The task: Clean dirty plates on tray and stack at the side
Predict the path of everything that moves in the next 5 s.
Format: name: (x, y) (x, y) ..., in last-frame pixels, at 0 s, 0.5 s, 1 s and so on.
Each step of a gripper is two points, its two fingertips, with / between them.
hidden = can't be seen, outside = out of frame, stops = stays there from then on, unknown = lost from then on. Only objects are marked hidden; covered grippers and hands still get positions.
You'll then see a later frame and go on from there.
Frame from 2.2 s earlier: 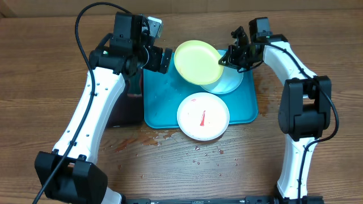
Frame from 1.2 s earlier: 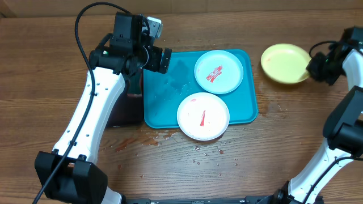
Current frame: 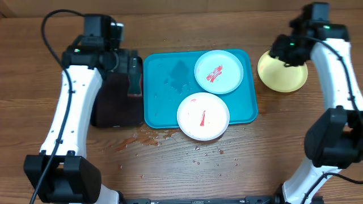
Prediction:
white plate with red smear: (203, 116) (203, 116) (203, 116) (203, 116) (199, 114) (195, 113) (188, 106) (180, 97) (174, 91) stops
robot's left gripper: (100, 61)/(130, 62) (89, 83)/(117, 80) (94, 80)/(121, 76) (95, 80)/(122, 76) (95, 80)/(122, 76) (95, 80)/(122, 76) (95, 81)/(122, 77) (105, 82)/(131, 79) (114, 82)/(141, 80) (112, 81)/(137, 79) (118, 78)/(136, 78)
robot's right gripper: (267, 54)/(278, 58) (253, 60)/(266, 63) (242, 76)/(255, 77) (229, 100)/(241, 100) (223, 107)/(235, 106) (221, 107)/(221, 107) (208, 90)/(208, 90) (195, 84)/(195, 84) (194, 84)/(202, 82) (195, 69)/(207, 67) (210, 59)/(229, 58)

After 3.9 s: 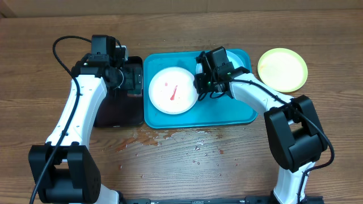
robot's left gripper: (114, 82)/(141, 80) (111, 81)/(136, 79) (118, 79)/(136, 78) (123, 83)/(145, 83) (126, 82)/(149, 81) (109, 81)/(133, 78) (116, 87)/(139, 85) (107, 94)/(130, 91) (119, 84)/(140, 82) (125, 88)/(142, 87) (129, 88)/(139, 88)
robot's right gripper: (196, 83)/(200, 83) (195, 76)/(205, 74) (207, 59)/(225, 57) (212, 61)/(231, 60) stops

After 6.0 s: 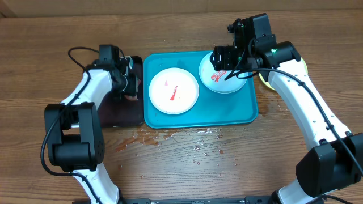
green and pink sponge: (132, 88) (125, 76) (124, 77) (140, 59) (164, 70) (172, 86) (172, 90) stops
robot's left gripper: (133, 87)/(134, 87) (127, 74)/(127, 74) (125, 75)/(125, 75) (136, 59)/(136, 59) (174, 67)/(174, 67) (175, 83)/(175, 83) (176, 88)/(176, 88) stops
robot's right gripper: (211, 60)/(232, 59) (209, 61)/(234, 59) (209, 62)/(234, 60) (210, 62)/(235, 60) (213, 68)/(235, 68) (212, 80)/(226, 80) (202, 93)/(211, 92) (201, 95)/(209, 94) (198, 95)/(209, 94) (198, 95)/(204, 94) (198, 87)/(198, 87)

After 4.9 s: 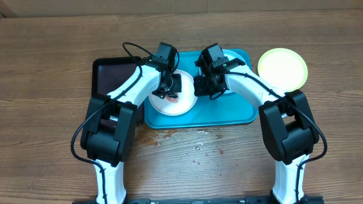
light blue plate with red smear: (223, 71) (223, 71) (224, 71) (224, 71) (223, 72) (222, 73) (221, 75) (221, 76) (221, 76) (221, 78) (222, 82)
robot's right gripper: (198, 89)/(198, 89) (198, 79)/(198, 79) (195, 80)/(195, 80) (191, 84)/(198, 85) (204, 79)/(210, 80) (200, 87)/(211, 88) (199, 89)/(208, 90) (201, 82)/(211, 82) (197, 88)/(207, 89) (195, 93)/(205, 93) (202, 86)/(214, 86)

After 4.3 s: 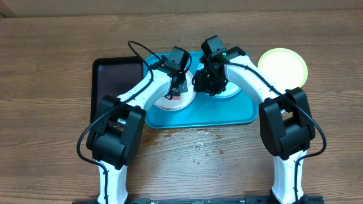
light blue plate with red smear: (221, 76) (222, 80) (222, 83) (222, 83) (222, 83) (224, 80) (225, 74) stops
robot's right gripper: (196, 90)/(206, 91) (197, 93)/(207, 93) (212, 76)/(236, 78) (206, 99)/(219, 99) (209, 106)/(209, 106) (207, 97)/(207, 97) (198, 94)/(208, 94) (199, 90)/(206, 91) (195, 89)/(202, 89) (196, 88)/(197, 88) (194, 82)/(194, 82)

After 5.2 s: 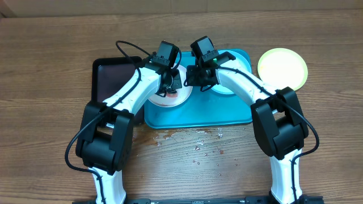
green and pink sponge: (172, 89) (171, 90) (171, 91) (163, 92) (167, 90) (169, 90) (166, 91) (166, 91) (170, 90) (164, 92) (167, 91)
robot's left gripper: (171, 86)/(172, 86) (170, 86)/(170, 86) (169, 88)/(169, 88) (155, 89)/(156, 89) (167, 86)/(167, 86) (172, 84)/(172, 84) (161, 90)/(161, 90) (169, 88)/(169, 88) (171, 84)/(171, 84) (160, 89)/(161, 89) (168, 91)/(168, 91)

